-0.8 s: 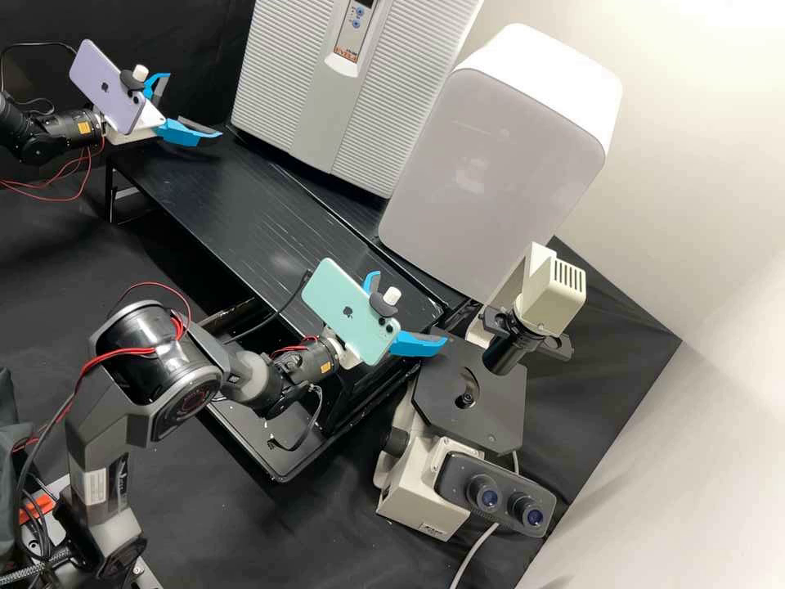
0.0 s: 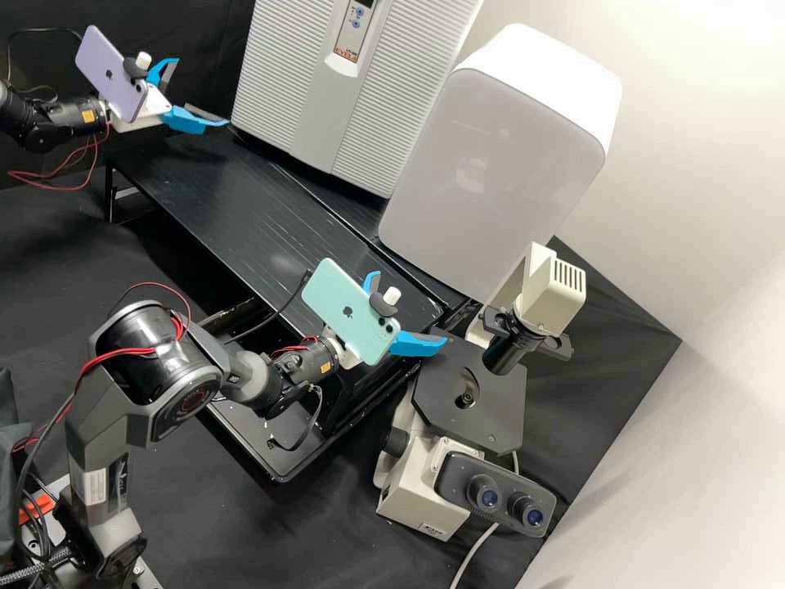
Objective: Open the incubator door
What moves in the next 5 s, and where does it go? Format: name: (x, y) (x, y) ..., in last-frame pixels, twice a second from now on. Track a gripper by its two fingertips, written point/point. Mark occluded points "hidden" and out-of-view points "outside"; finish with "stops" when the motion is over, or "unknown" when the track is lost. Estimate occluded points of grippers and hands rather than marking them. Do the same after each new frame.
left gripper: (178, 60)/(229, 121) (211, 6)/(258, 74) (250, 0)/(293, 53) (255, 0)/(299, 53) (259, 0)/(305, 53) (263, 0)/(309, 53) (263, 0)/(310, 53) (263, 0)/(310, 53) (263, 0)/(310, 51) (265, 0)/(309, 44) (268, 0)/(307, 38)

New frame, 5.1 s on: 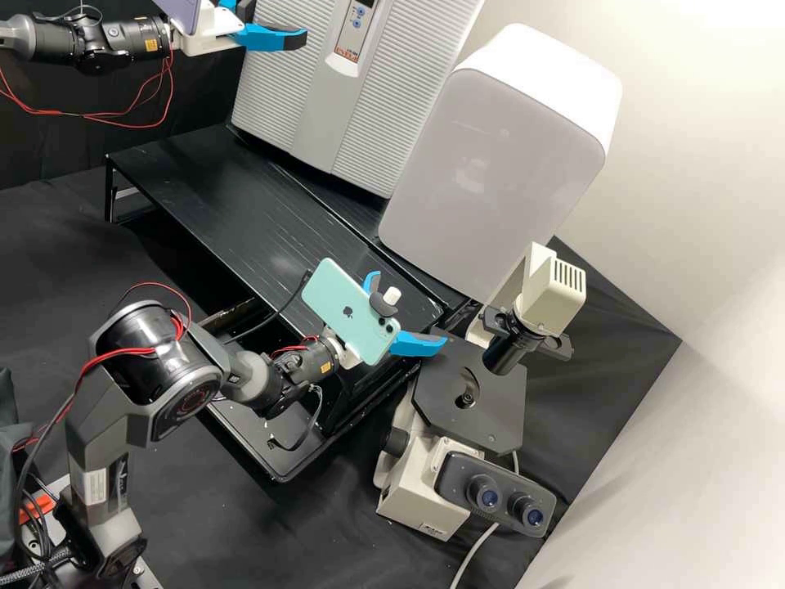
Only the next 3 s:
white ribbed incubator door: (346, 69) (346, 69) (341, 79) (350, 94) (371, 121) (380, 131) (381, 131)
left gripper: (269, 0)/(307, 37) (270, 0)/(300, 29) (253, 11)/(280, 47) (258, 85)/(267, 118) (247, 151)/(244, 171) (216, 109)/(220, 128) (199, 69)/(207, 91)

